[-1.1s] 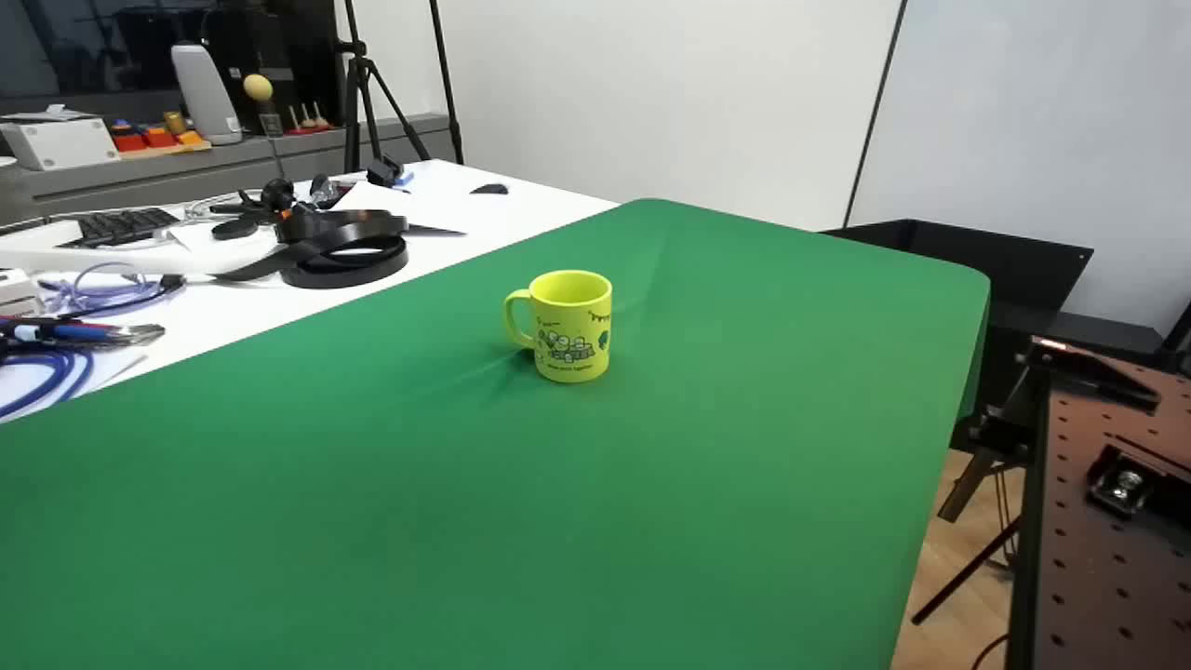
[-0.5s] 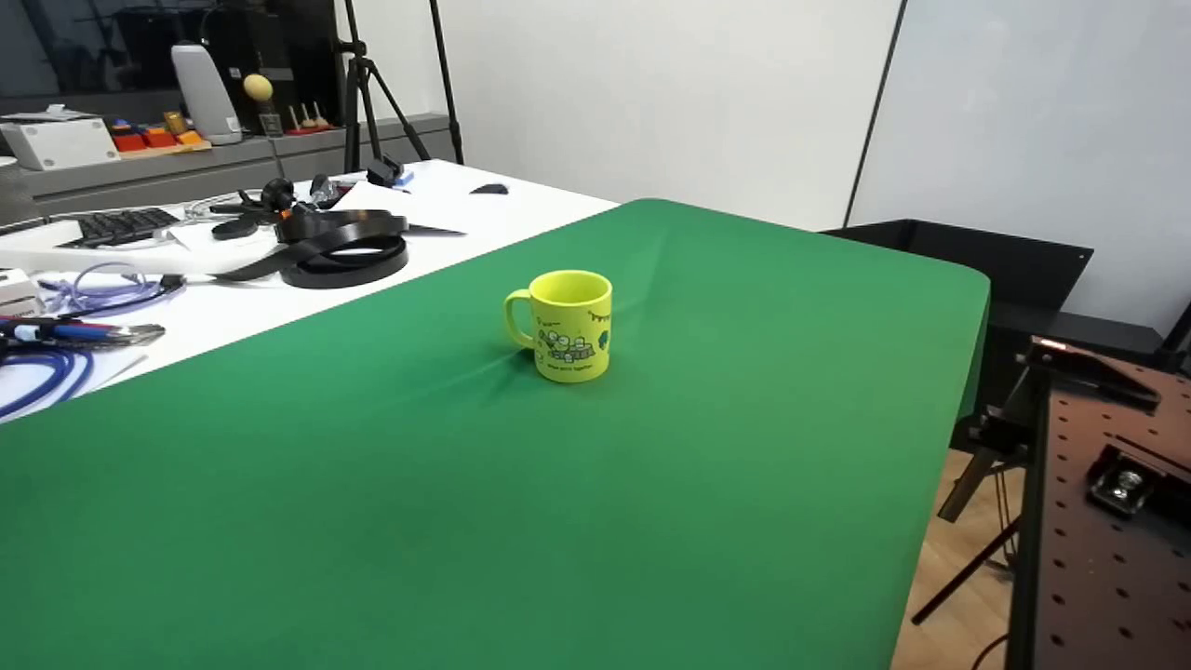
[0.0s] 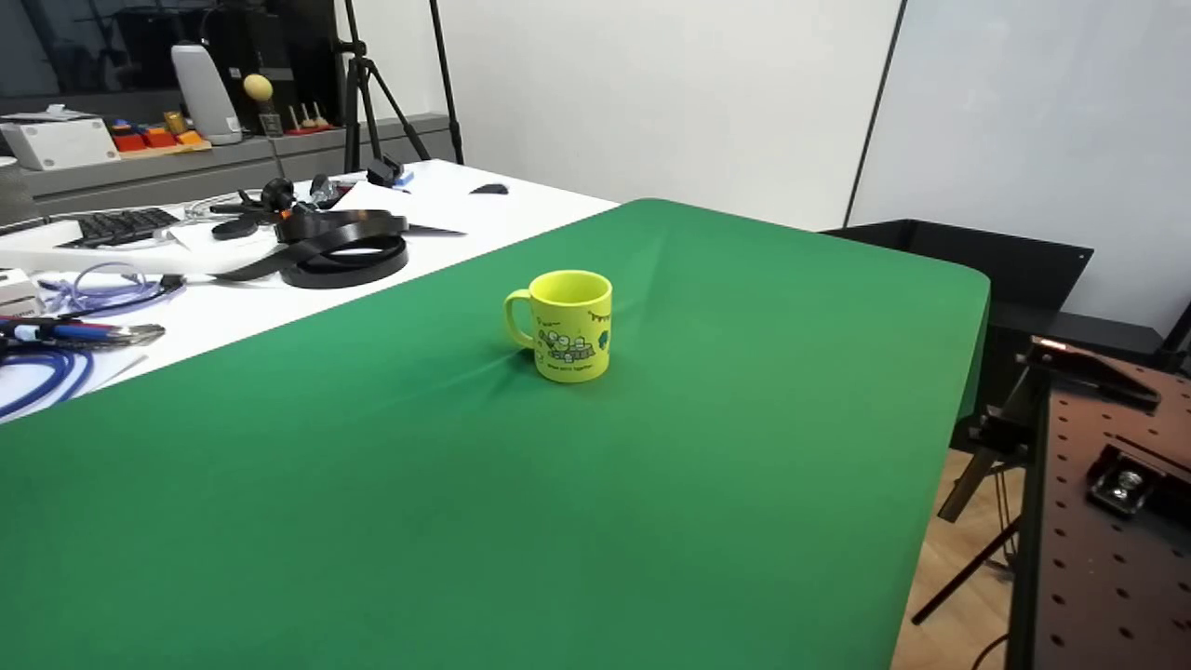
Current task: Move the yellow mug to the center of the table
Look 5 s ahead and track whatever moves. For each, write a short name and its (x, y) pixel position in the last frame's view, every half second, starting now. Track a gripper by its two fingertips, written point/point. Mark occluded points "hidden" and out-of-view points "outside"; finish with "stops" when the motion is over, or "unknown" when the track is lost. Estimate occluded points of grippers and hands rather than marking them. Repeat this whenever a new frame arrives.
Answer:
black robot gripper: outside outside outside (676, 115)/(724, 91) (646, 163)/(688, 136) (618, 204)/(658, 174) (592, 244)/(635, 213) (579, 273)/(620, 248) (575, 292)/(605, 277) (581, 298)/(590, 293) (586, 305)/(595, 300)

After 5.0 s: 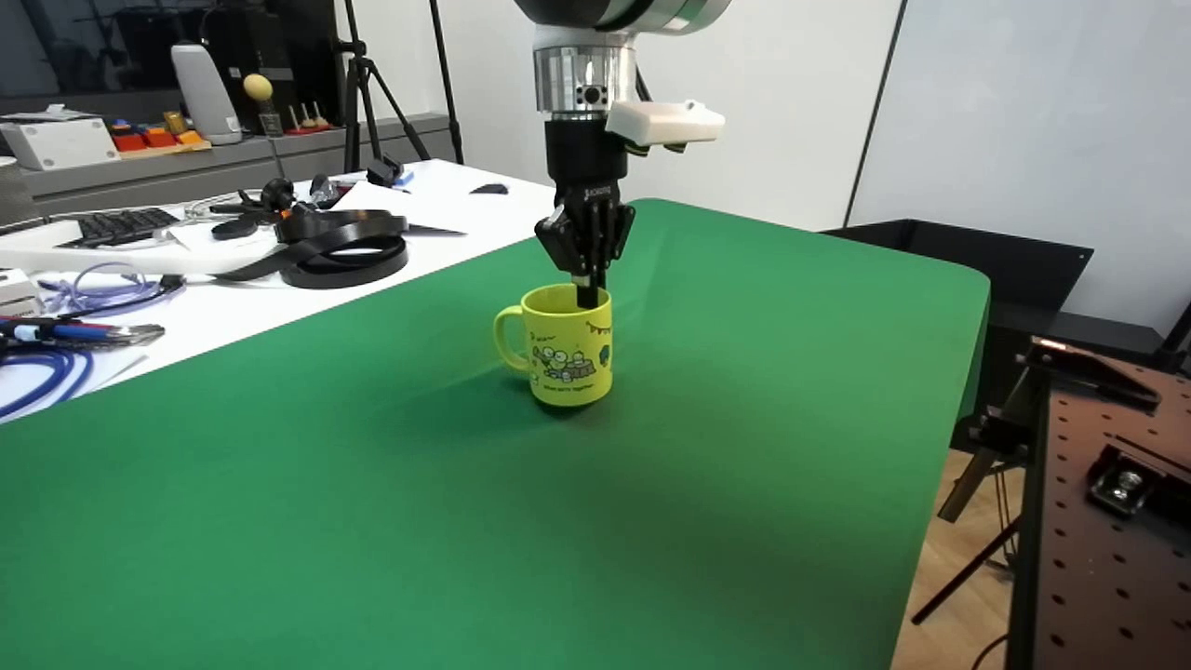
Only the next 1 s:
yellow mug: (564, 344) (621, 334) (620, 354)
black robot gripper: (586, 305)/(595, 300) (640, 290)/(648, 284) (643, 313)/(653, 306)

